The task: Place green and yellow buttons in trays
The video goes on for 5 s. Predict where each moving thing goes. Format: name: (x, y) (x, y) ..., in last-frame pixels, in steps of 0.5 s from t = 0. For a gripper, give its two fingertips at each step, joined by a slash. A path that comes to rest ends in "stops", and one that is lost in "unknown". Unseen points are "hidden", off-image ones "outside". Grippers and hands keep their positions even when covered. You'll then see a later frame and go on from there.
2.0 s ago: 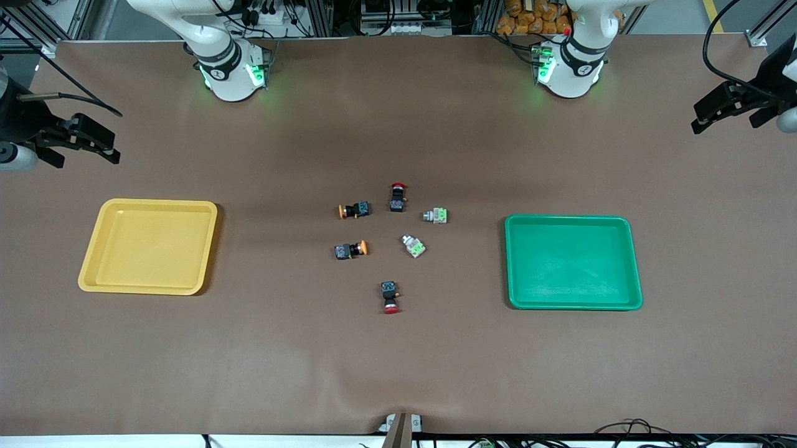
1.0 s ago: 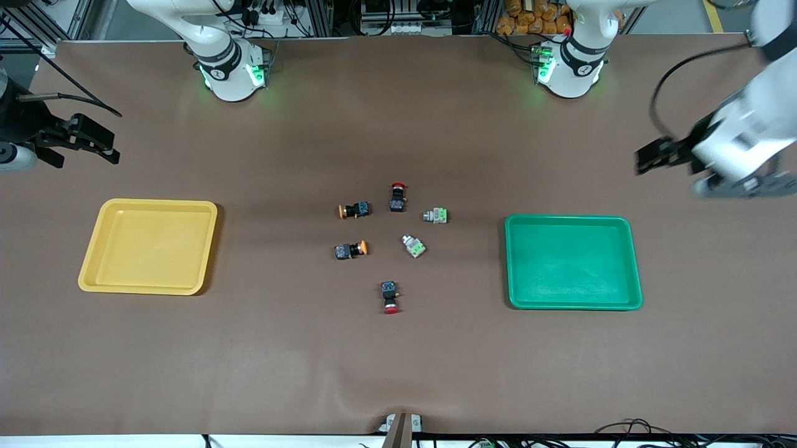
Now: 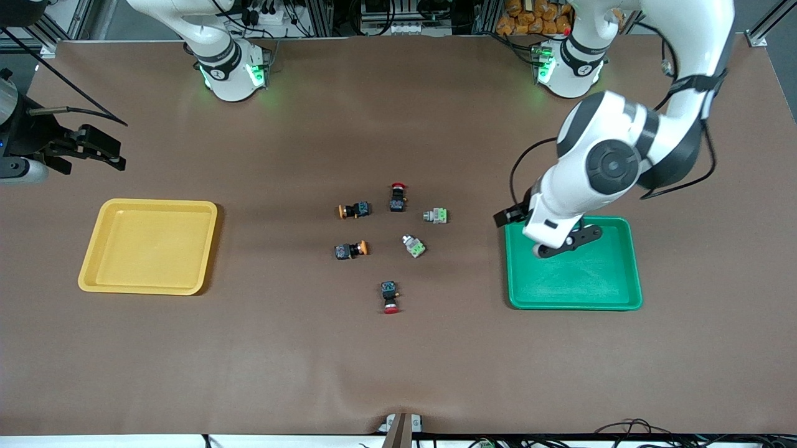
green and white button: (436, 215) (436, 215) (436, 215) (436, 215) (436, 215) (453, 228) (542, 258) (568, 261) (583, 260) (598, 258) (601, 258)
robot's left gripper: (503, 222)/(539, 208) (463, 242)/(490, 220) (435, 237)/(453, 210) (429, 228)/(440, 200) (434, 227)/(440, 207) (453, 237)/(458, 224) (542, 274)/(550, 261) (593, 268)/(602, 257) (580, 272)/(599, 249) (502, 266)/(521, 239) (442, 260)/(461, 234)
robot's right gripper: (73, 170)/(123, 166) (74, 170)/(124, 166) (80, 175)/(129, 171) (119, 200)/(163, 196) (170, 203)/(213, 192) (219, 206)/(260, 190) (253, 195)/(295, 188) (274, 183)/(311, 198) (293, 186)/(315, 217) (335, 187)/(352, 215) (347, 183)/(363, 210)

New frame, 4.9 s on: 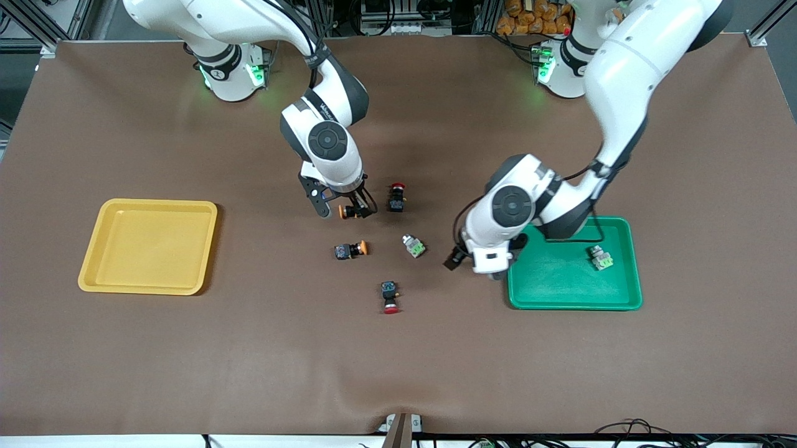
green and white button: (413, 245) (413, 245) (413, 245) (413, 248) (419, 261) (477, 274) (543, 260) (562, 257) (560, 264) stops
yellow-capped black button: (355, 210) (355, 210) (355, 210) (342, 209) (316, 211) (253, 222) (193, 229) (152, 233) (142, 233) stops
robot's left gripper: (451, 261)/(470, 235) (416, 258)/(435, 233) (406, 258)/(424, 233) (407, 258)/(421, 240) (417, 271)/(424, 260) (477, 289)/(486, 277) (544, 270)/(556, 261) (563, 266)/(575, 257) (559, 272)/(577, 259) (618, 276)/(654, 257) (699, 252)/(749, 242)
robot's right gripper: (347, 183)/(363, 210) (346, 189)/(362, 215) (346, 197)/(358, 217) (346, 203)/(353, 215) (309, 205)/(317, 215) (245, 220)/(256, 228) (188, 227)/(201, 231) (142, 235)/(155, 236) (133, 234)/(145, 234) (134, 237)/(146, 236) (121, 235)/(150, 234)

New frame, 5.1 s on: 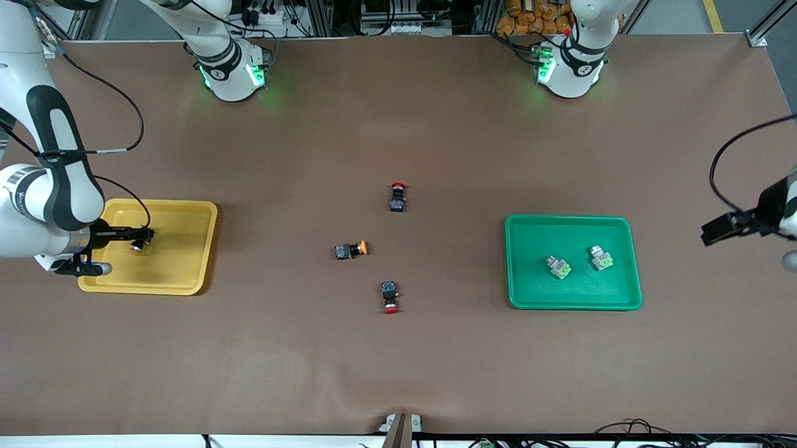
yellow-capped black button: (351, 250) (351, 250) (351, 250) (351, 250) (351, 250) (351, 250) (349, 250) (334, 248) (293, 245) (235, 245) (177, 247)
robot's left gripper: (706, 241)/(757, 231) (712, 192)/(766, 180) (733, 161)/(787, 151) (733, 158)/(787, 148) (735, 158)/(789, 147) (735, 158)/(789, 147) (735, 157)/(789, 147) (736, 156)/(790, 145) (738, 148)/(792, 138) stops
robot's right gripper: (122, 232)/(151, 233) (164, 225)/(194, 234) (222, 219)/(250, 240) (281, 228)/(303, 253) (324, 229)/(343, 255) (337, 236)/(353, 262) (341, 244)/(352, 261) (326, 246)/(335, 259) (283, 243)/(296, 253) (227, 246)/(243, 252) (163, 251)/(179, 251)

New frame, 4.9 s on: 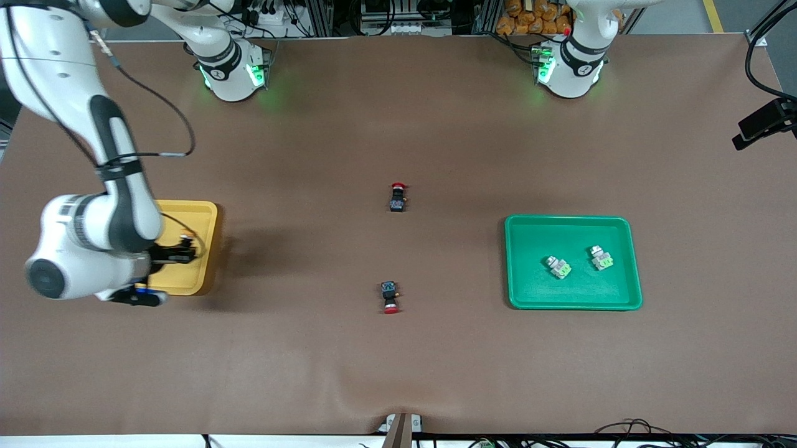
yellow-capped black button: (182, 246) (161, 248) (168, 248) (176, 248) stops
robot's left gripper: (736, 147)/(790, 137) (734, 147)/(789, 137) (733, 147)/(788, 137) (733, 146)/(788, 136) (732, 146)/(786, 137) (732, 146)/(786, 137) (732, 146)/(786, 137) (731, 147)/(785, 137) (728, 147)/(782, 137) (725, 149)/(779, 139) (698, 149)/(752, 143)
robot's right gripper: (176, 249)/(192, 250) (158, 252)/(173, 251) (170, 250)/(184, 248) (162, 252)/(189, 248) (151, 264)/(182, 257) (106, 285)/(147, 273) (57, 254)/(108, 240) (26, 182)/(79, 181) (45, 170)/(96, 170) (44, 168)/(98, 164) (50, 163)/(104, 158)

